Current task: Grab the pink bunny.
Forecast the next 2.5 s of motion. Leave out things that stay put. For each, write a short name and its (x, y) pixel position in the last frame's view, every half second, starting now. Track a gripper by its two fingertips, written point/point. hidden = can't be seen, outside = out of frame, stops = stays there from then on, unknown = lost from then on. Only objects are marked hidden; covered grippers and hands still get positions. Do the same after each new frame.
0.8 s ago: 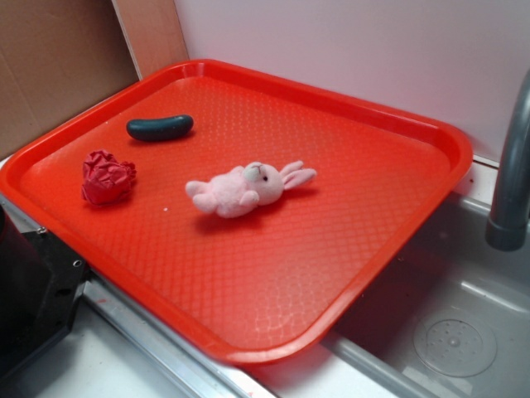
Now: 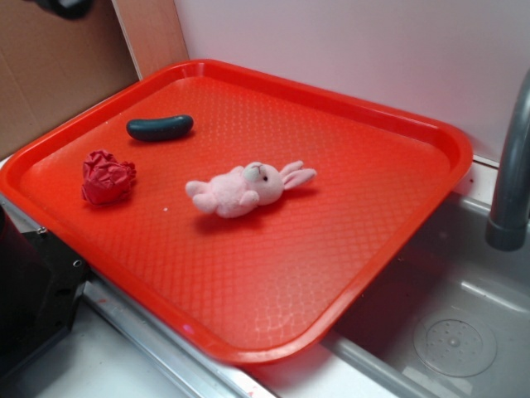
pink plush bunny: (246, 189) (246, 190) (246, 190) (246, 191) (210, 119) (137, 7)
robot's right gripper: outside/(84, 6) (156, 66)/(194, 84) (226, 151)/(257, 180) (242, 186)/(265, 214) (205, 123)/(230, 140) outside/(142, 1)

